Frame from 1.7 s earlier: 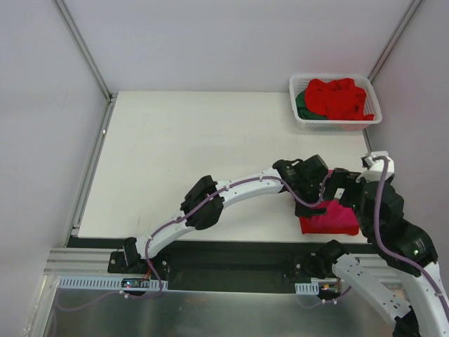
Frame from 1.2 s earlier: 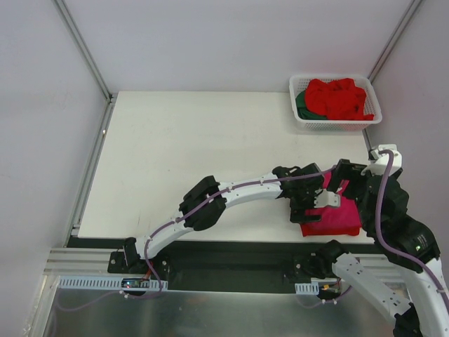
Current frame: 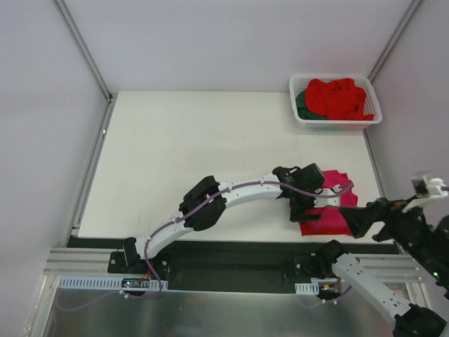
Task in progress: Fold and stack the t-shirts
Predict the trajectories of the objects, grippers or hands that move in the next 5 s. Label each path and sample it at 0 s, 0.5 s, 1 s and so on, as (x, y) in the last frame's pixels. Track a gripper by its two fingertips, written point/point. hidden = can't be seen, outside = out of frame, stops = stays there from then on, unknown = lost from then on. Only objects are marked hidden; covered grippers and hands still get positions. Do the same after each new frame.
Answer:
folded pink t-shirt: (332, 200) (329, 198) (329, 197) (342, 203) (353, 208) (354, 209) (354, 208) (350, 206) (349, 207) (351, 208) (354, 210)
folded red t-shirt: (328, 206) (325, 203) (324, 202) (336, 208) (347, 213) (348, 214) (347, 213) (344, 212) (344, 212) (345, 214) (349, 216)
left gripper: (321, 218)/(321, 190) (318, 215)/(318, 187) (317, 214)/(318, 186) (325, 219)/(329, 189) (334, 222)/(338, 191) (337, 217)/(339, 186) (331, 218)/(334, 187) (323, 215)/(325, 182) (319, 206)/(319, 176) (319, 204)/(317, 175) (318, 209)/(315, 180)
right gripper: (353, 235)/(375, 239) (357, 205)/(378, 211) (362, 181)/(381, 188) (367, 178)/(387, 186) (367, 176)/(387, 184) (360, 173)/(381, 181) (358, 173)/(378, 180) (358, 173)/(377, 180) (356, 172)/(376, 179) stops

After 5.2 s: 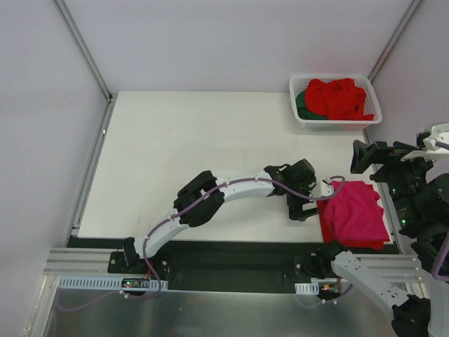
left gripper: (318, 211)/(314, 183) (323, 214)/(319, 186) (329, 217)/(325, 189) (334, 220)/(330, 192) (313, 210)/(307, 182) (289, 190)/(279, 163) (223, 121)/(175, 95) (210, 124)/(170, 97) (195, 121)/(161, 99) (200, 108)/(180, 100) (202, 98)/(189, 99)
right gripper: (352, 173)/(372, 178) (351, 172)/(370, 178) (350, 171)/(369, 177) (349, 171)/(368, 176) (343, 168)/(362, 173) (337, 166)/(355, 170) (298, 158)/(314, 159) (283, 161)/(299, 159) (263, 167)/(278, 163) (261, 145)/(275, 141) (263, 132)/(276, 130)

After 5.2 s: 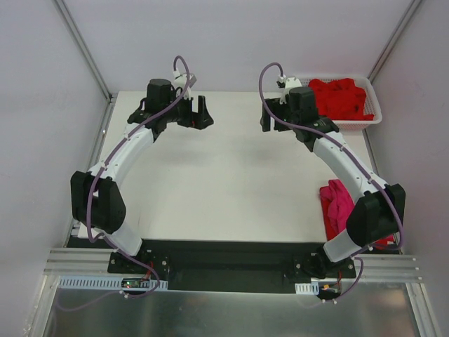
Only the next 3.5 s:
left gripper: (201, 95)/(188, 97) (201, 95)/(187, 97) (201, 97)/(188, 98) (200, 96)/(187, 98) (205, 99)/(192, 100) (207, 100)/(194, 101) (209, 100)/(195, 102) (211, 101)/(197, 102)
right gripper: (265, 131)/(278, 130) (255, 136)/(269, 135) (255, 140)/(269, 139) (253, 142)/(268, 140) (254, 141)/(268, 140) (254, 141)/(268, 140) (252, 141)/(266, 140) (250, 142)/(265, 140)

